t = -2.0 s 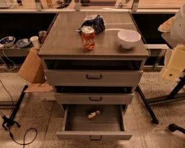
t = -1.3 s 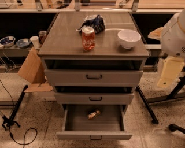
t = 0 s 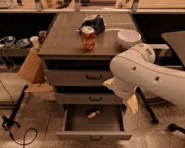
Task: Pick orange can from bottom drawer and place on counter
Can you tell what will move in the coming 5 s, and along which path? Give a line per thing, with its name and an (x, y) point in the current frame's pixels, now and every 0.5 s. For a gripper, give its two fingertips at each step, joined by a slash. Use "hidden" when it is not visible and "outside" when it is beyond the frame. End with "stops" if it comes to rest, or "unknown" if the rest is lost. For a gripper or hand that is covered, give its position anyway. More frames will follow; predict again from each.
robot gripper: (103, 84)/(135, 113) (100, 87)/(130, 115) (96, 90)/(126, 116) (92, 95)/(119, 118) (84, 105)/(105, 123) (71, 109)/(93, 125) (64, 108)/(85, 122) (67, 106)/(84, 119) (71, 106)/(86, 119) (74, 106)/(89, 119) (75, 106)/(90, 119)

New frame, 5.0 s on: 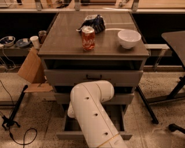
robot gripper: (75, 106)/(90, 119) (77, 107)/(91, 119) (80, 107)/(93, 119) (83, 108)/(95, 120) (86, 109)/(97, 120) (88, 109)/(99, 120) (89, 110)/(99, 120) (89, 110)/(97, 119) (91, 111)/(96, 117) (91, 113)/(95, 119) (90, 116)/(95, 122)

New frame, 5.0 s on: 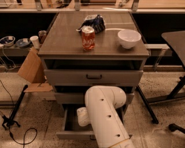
orange can: hidden hidden hidden (106, 122) (111, 123) (120, 123) (127, 120) hidden hidden hidden hidden
robot gripper: (90, 116)/(95, 122) (92, 118)/(97, 125) (96, 119)/(101, 127) (101, 120)/(106, 128) (109, 121)/(114, 130) (117, 120)/(123, 130) (125, 118)/(130, 128) (129, 115)/(136, 127) (131, 113)/(138, 126) (132, 113)/(143, 122) (132, 112)/(147, 118)

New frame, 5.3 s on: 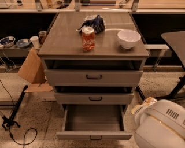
orange can: (146, 107) (140, 93) (133, 79) (128, 69) (125, 69) (124, 68) (121, 62) (115, 53) (108, 45) (106, 42) (107, 41)
robot gripper: (132, 111)/(150, 115) (126, 98)/(145, 101) (120, 85)/(139, 87) (114, 76)/(134, 78) (110, 77)/(132, 78) (110, 76)/(131, 77) (107, 71)/(128, 72) (101, 62)/(123, 63) (96, 54)/(116, 55) (95, 50)/(115, 51) (96, 49)/(115, 49)

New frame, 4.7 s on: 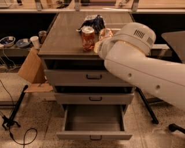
orange can: (106, 41) (107, 41) (109, 40) (106, 36) (103, 33) (101, 34) (100, 35) (100, 38) (101, 40) (103, 41) (105, 43)
robot gripper: (95, 49)/(114, 49) (97, 48)/(116, 48) (99, 47)/(117, 46) (97, 42)/(115, 42) (93, 39)/(111, 38) (92, 40)/(110, 39) (91, 41)/(109, 40) (91, 43)/(109, 42) (92, 44)/(109, 43) (95, 45)/(111, 43) (96, 45)/(113, 44)

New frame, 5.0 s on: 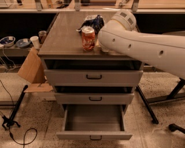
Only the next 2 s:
orange can: (105, 43) (107, 46) (109, 47) stops
robot gripper: (96, 45)/(113, 44) (100, 46)/(116, 45) (102, 45)/(119, 45) (103, 42)/(129, 45) (105, 40)/(136, 45)

